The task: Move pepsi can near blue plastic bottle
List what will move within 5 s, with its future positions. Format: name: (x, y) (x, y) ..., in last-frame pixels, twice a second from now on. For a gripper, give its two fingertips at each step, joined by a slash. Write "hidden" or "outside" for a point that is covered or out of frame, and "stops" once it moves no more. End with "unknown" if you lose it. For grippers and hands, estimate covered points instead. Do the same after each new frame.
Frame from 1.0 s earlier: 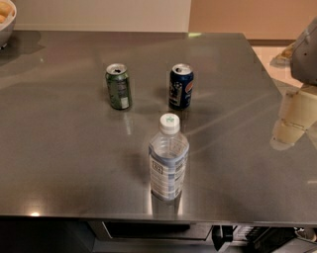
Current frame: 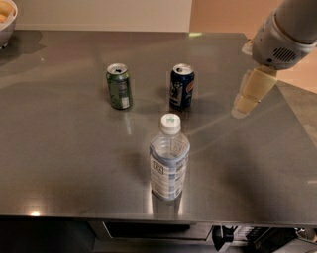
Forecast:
blue Pepsi can: (181, 87) (181, 87) (181, 87) (181, 87) (181, 87) (181, 88) (180, 89) (187, 98) (195, 107) (200, 120) (204, 130)
robot gripper with beige fingers: (238, 115)/(244, 50) (215, 103)/(225, 46) (197, 97)/(209, 47) (187, 99)/(199, 53) (181, 100)/(193, 56) (179, 96)/(188, 64) (176, 91)/(183, 71) (186, 101)/(189, 77) (195, 110)/(195, 84) (202, 125)/(198, 95) (209, 136)/(200, 105)

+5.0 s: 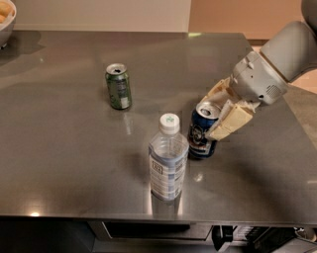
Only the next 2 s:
blue Pepsi can: (204, 130) (202, 139) (201, 144) (200, 147) (199, 150)
robot gripper with beige fingers: (209, 136)/(200, 105) (207, 147)/(196, 114) (206, 153)/(193, 119) (205, 157)/(192, 122) (204, 162)/(191, 125)

